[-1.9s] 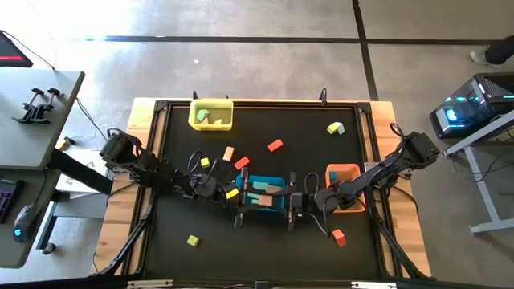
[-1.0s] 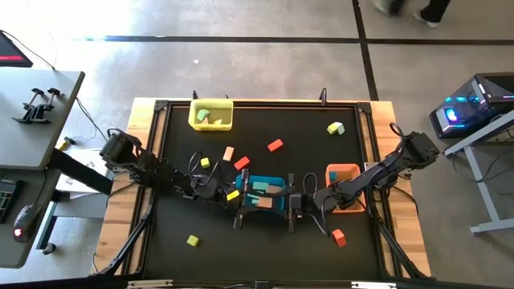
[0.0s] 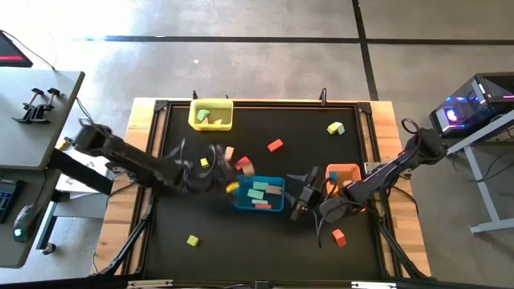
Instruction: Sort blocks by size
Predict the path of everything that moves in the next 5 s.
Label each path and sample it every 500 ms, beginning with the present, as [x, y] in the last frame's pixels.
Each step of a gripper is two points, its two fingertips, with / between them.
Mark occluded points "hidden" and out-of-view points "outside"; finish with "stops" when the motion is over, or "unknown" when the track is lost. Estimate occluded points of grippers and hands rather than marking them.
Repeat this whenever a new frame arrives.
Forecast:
tan wooden block: [248, 169] hidden hidden hidden [214, 115] stops
left gripper: [245, 164]/[250, 174] [214, 116]/[222, 123] [209, 112]/[220, 122] [217, 127]/[223, 143] [223, 146]/[225, 165] [221, 171]/[218, 191] [203, 204]/[192, 222] [197, 224]/[181, 238] [198, 234]/[182, 246] stops

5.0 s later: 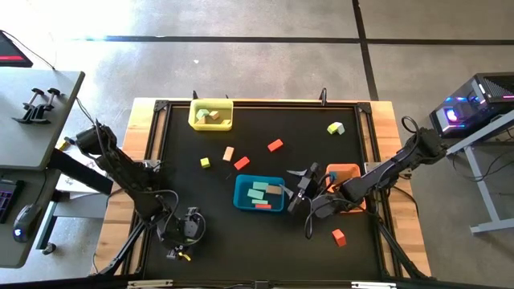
yellow cube: [193, 240] [193, 238] [193, 236] [205, 225] [232, 206] [239, 204] [239, 205] [239, 205] [243, 207] [276, 202] [320, 193]
blue bin of flat blocks: [259, 193] [259, 193] [259, 193] [259, 193] [259, 193] [259, 193] [259, 193] [259, 193] [259, 193] [269, 191] [277, 192]
left gripper: [198, 232]/[186, 245] [195, 233]/[190, 243] [196, 231]/[190, 241] [207, 220]/[202, 231] [233, 201]/[231, 212] [240, 198]/[238, 209] [240, 200]/[239, 211] [240, 198]/[239, 212] [241, 196]/[240, 214] [232, 188]/[230, 207] [231, 188]/[229, 207]
right gripper: [287, 171]/[280, 185] [287, 171]/[280, 185] [287, 171]/[280, 185] [282, 176]/[277, 190] [261, 199]/[259, 215] [247, 202]/[244, 216] [240, 201]/[237, 215] [239, 201]/[237, 212] [243, 202]/[241, 212] [277, 197]/[274, 207] [322, 188]/[317, 197]

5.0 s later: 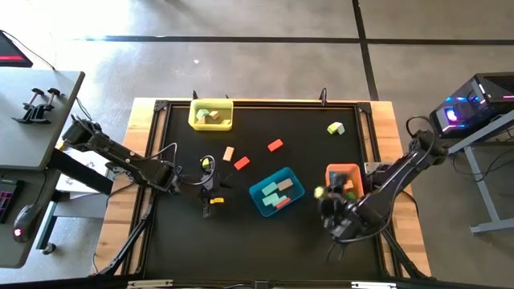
yellow cube: [320, 193] [331, 188] [341, 185] [341, 185] hidden hidden [341, 185] [341, 185] hidden [341, 185] [341, 185]
right gripper: [322, 188]/[317, 197] [335, 183]/[327, 194] [345, 180]/[334, 191] [293, 198]/[289, 214] [271, 198]/[271, 211] [265, 197]/[265, 207] [259, 196]/[259, 206] [257, 193]/[258, 207] [262, 189]/[262, 204] [302, 210]/[300, 222] [322, 220]/[319, 236]

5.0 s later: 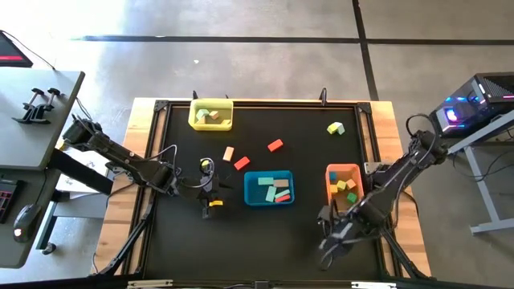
thick red block: hidden [339, 238] hidden [322, 236] [303, 229] [278, 221] [262, 206] [252, 185] [242, 165] hidden hidden
left gripper: [230, 188]/[226, 207] [230, 188]/[226, 207] [230, 188]/[226, 207] [230, 188]/[226, 207] [243, 195]/[237, 214] [259, 205]/[251, 224] [260, 197]/[253, 214] [249, 179]/[248, 193] [239, 160]/[242, 172] [227, 143]/[232, 152] [214, 126]/[221, 134]
right gripper: [322, 220]/[319, 236] [335, 227]/[330, 242] [338, 231]/[332, 243] [327, 231]/[322, 242] [305, 224]/[301, 235] [280, 215]/[277, 227] [271, 210]/[267, 222] [271, 206]/[265, 218] [271, 202]/[264, 214] stops

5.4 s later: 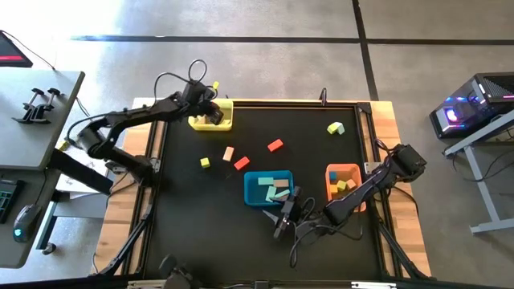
left gripper: [203, 113]/[212, 120] [201, 111]/[215, 121] [211, 110]/[219, 126] [211, 135]/[215, 152] [211, 161]/[211, 179] [212, 176]/[209, 195] [213, 177]/[210, 195] [216, 180]/[212, 198] [219, 184]/[215, 202] [221, 185]/[218, 203] [221, 178]/[220, 195]

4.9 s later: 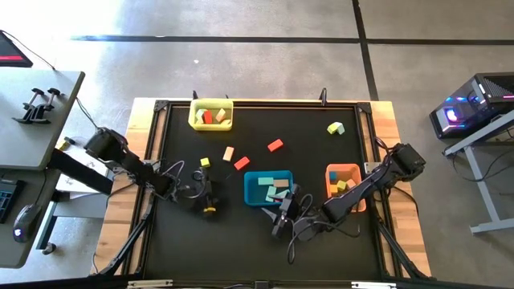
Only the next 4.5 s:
yellow cube: [205, 162] [205, 162] [204, 162] [205, 166] [214, 178] [223, 191] [238, 196] [258, 196] [278, 196] hidden
left gripper: [222, 184]/[219, 201] [213, 162]/[216, 178] [204, 155]/[206, 169] [205, 160]/[206, 172] [215, 173]/[213, 184] [225, 186]/[220, 196] [230, 191]/[224, 203] [232, 192]/[224, 206] stops
right gripper: [268, 196]/[261, 208] [268, 196]/[261, 208] [268, 196]/[261, 208] [263, 196]/[257, 208] [251, 197]/[249, 210] [239, 198]/[240, 211] [244, 197]/[245, 209] [262, 194]/[260, 205] [279, 191]/[275, 201] [333, 187]/[327, 196]

